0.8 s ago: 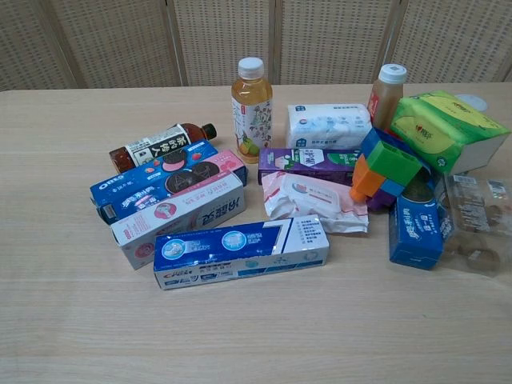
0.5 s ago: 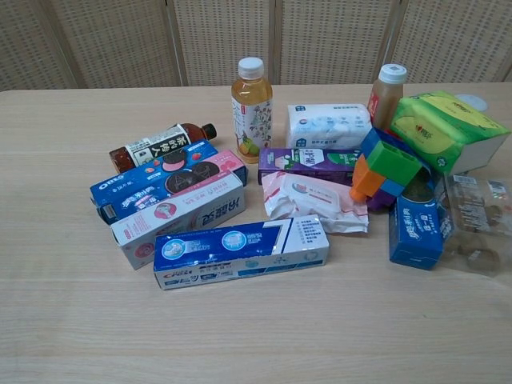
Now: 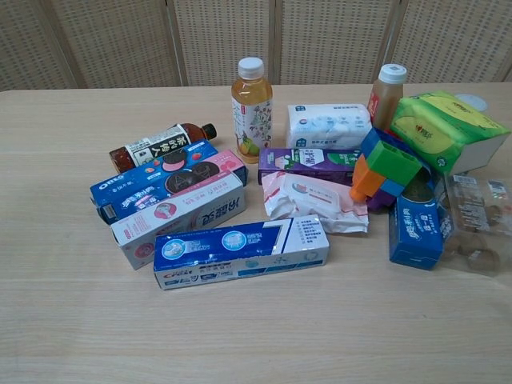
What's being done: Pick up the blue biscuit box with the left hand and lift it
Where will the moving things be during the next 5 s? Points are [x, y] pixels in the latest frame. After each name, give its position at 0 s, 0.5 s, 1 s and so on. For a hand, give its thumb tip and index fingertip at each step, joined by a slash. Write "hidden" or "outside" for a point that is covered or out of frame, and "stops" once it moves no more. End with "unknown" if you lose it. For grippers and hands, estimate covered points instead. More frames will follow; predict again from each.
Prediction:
blue Oreo biscuit box: [154, 179] [154, 179] [154, 179] [154, 179] [154, 179] [156, 178] [153, 175] [146, 173] [146, 173] [145, 173] [138, 171]
dark tea bottle: [162, 149] [162, 149] [162, 149] [162, 149] [162, 149] [160, 147] [157, 143] [152, 137] [148, 132] [150, 135] [154, 138]
left robot hand: outside [2, 173]/[40, 100] [52, 175]/[81, 109] [88, 195]/[115, 135] [103, 211]/[128, 149] [114, 208]/[133, 143] [107, 196]/[123, 130] [83, 176]/[97, 111] [89, 168]/[100, 105] [111, 197]/[126, 142] [115, 194]/[122, 151]

